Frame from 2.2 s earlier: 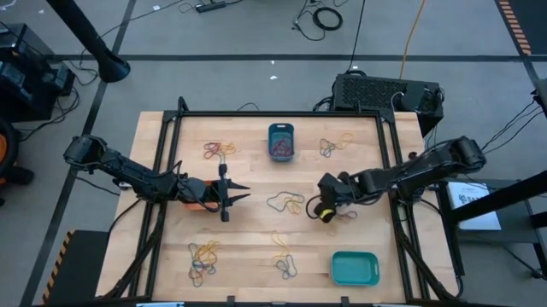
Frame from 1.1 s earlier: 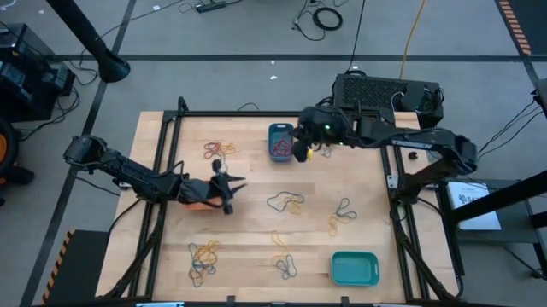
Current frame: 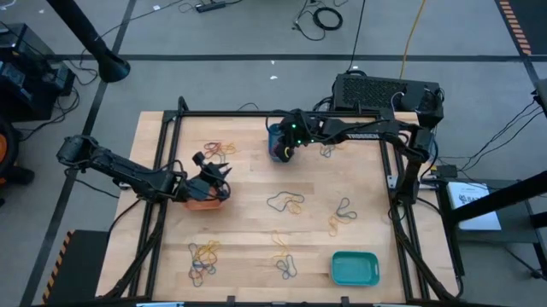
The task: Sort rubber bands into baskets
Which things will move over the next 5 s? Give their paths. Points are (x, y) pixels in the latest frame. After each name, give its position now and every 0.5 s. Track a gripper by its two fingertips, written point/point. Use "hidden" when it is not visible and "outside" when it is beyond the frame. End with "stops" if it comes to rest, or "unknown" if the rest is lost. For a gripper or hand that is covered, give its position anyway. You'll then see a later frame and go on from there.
robot's left gripper: (229, 164)/(231, 168) (228, 164)/(231, 168) (228, 164)/(231, 168) (233, 173)/(234, 178) (232, 174)/(233, 179) (222, 172)/(224, 177) (223, 173)/(225, 178) stops
robot's right gripper: (279, 140)/(279, 140) (279, 141)/(281, 138) (278, 140)/(282, 135) (266, 173)/(267, 166) (240, 236)/(238, 228) (221, 252)/(219, 244) (214, 265)/(211, 257) (217, 267)/(214, 259) (218, 267)/(215, 260) (217, 263)/(214, 257) (215, 256)/(215, 256)

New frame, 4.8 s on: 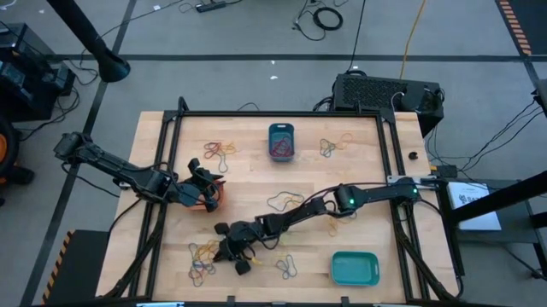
red rubber band: (201, 262) (210, 255) (222, 242) (245, 206) (269, 163) (278, 149) stops
robot's left gripper: (223, 177)/(226, 181) (222, 177)/(225, 182) (222, 177)/(225, 182) (222, 177)/(224, 182) (222, 177)/(224, 182) (223, 173)/(225, 177) (225, 158)/(228, 162) (228, 161)/(230, 165) (226, 164)/(229, 168) (226, 164)/(229, 168) (222, 159)/(225, 163)
robot's right gripper: (216, 259)/(216, 258) (215, 246)/(215, 246) (229, 234)/(229, 234) (249, 197)/(249, 197) (271, 154)/(271, 154) (283, 140)/(283, 140) (288, 134)/(288, 133) (280, 131)/(280, 131) (282, 121)/(282, 119) (277, 129)/(277, 124) (246, 138)/(246, 134)

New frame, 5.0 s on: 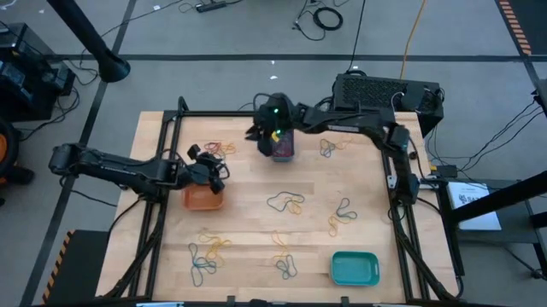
red rubber band: (213, 150) hidden (213, 150) (213, 150) (214, 150) hidden (232, 154) (235, 166) (239, 174) (242, 178) (240, 179)
robot's left gripper: (222, 159)/(225, 163) (215, 146)/(219, 149) (218, 143)/(221, 145) (218, 144)/(221, 146) (220, 144)/(222, 144) (225, 137)/(225, 137) (229, 141)/(229, 141) (238, 156)/(238, 156) (241, 168)/(241, 168) stops
robot's right gripper: (246, 138)/(246, 134) (261, 140)/(261, 136) (277, 145)/(277, 141) (278, 147)/(278, 143) (279, 148)/(278, 144) (279, 153)/(278, 149) (268, 159)/(267, 154) (245, 171)/(242, 166) stops

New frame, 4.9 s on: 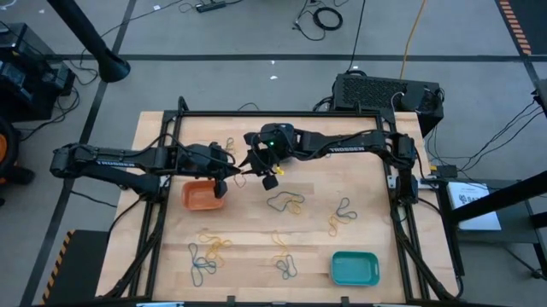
red rubber band: (239, 179) (243, 177) (244, 182) (244, 184) (244, 184) (244, 184) hidden hidden hidden (261, 186) (261, 187)
robot's left gripper: (240, 171)/(240, 171) (241, 170)/(241, 170) (239, 162)/(242, 168) (236, 169)/(239, 178) (239, 179)/(241, 188) (239, 182)/(240, 191) (236, 182)/(237, 190) (236, 182)/(236, 190) (240, 181)/(240, 182) (247, 178)/(247, 178) (246, 178)/(246, 178)
robot's right gripper: (242, 173)/(239, 167) (244, 171)/(243, 167) (249, 166)/(249, 166) (265, 165)/(265, 165) (274, 175)/(274, 175) (275, 176)/(275, 176) (276, 177)/(276, 177) (277, 177)/(277, 177) (280, 179)/(280, 179) (258, 175)/(258, 175) (254, 186)/(251, 179)

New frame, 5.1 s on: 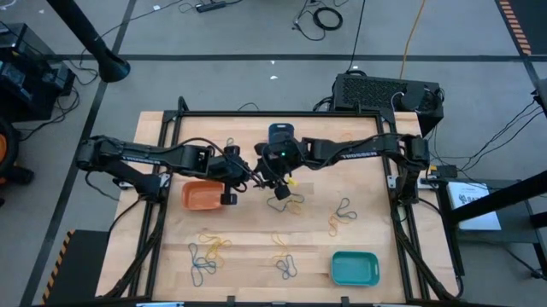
red rubber band: (261, 187) (262, 186) (264, 183) (274, 153) (276, 150) (278, 146) stops
robot's left gripper: (247, 178)/(247, 178) (250, 180)/(250, 180) (251, 178)/(251, 180) (235, 162)/(236, 171) (232, 170)/(232, 180) (232, 179)/(231, 188) (233, 180)/(232, 190) (242, 194)/(241, 203) (265, 225)/(263, 234) (283, 237)/(281, 246) (279, 241)/(277, 249)
robot's right gripper: (254, 186)/(250, 177) (254, 184)/(251, 175) (255, 180)/(255, 180) (265, 149)/(265, 149) (277, 129)/(277, 129) (279, 136)/(280, 132) (286, 136)/(288, 130) (305, 190)/(304, 183) (305, 228)/(304, 222) (313, 238)/(311, 232) (310, 237)/(308, 231)

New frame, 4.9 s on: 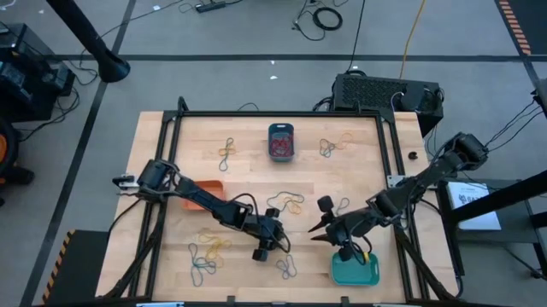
yellow rubber band: (279, 246) (279, 246) hidden hidden hidden (203, 197) (203, 197) hidden (203, 196) stops
robot's left gripper: (281, 239)/(278, 248) (278, 240)/(278, 241) (256, 216)/(256, 216) (210, 195)/(210, 195) (204, 193)/(204, 193) (198, 190)/(198, 191) (196, 189)/(197, 192) (200, 194)/(203, 202) (229, 240)/(228, 249) (225, 240)/(224, 248) (221, 237)/(221, 243)

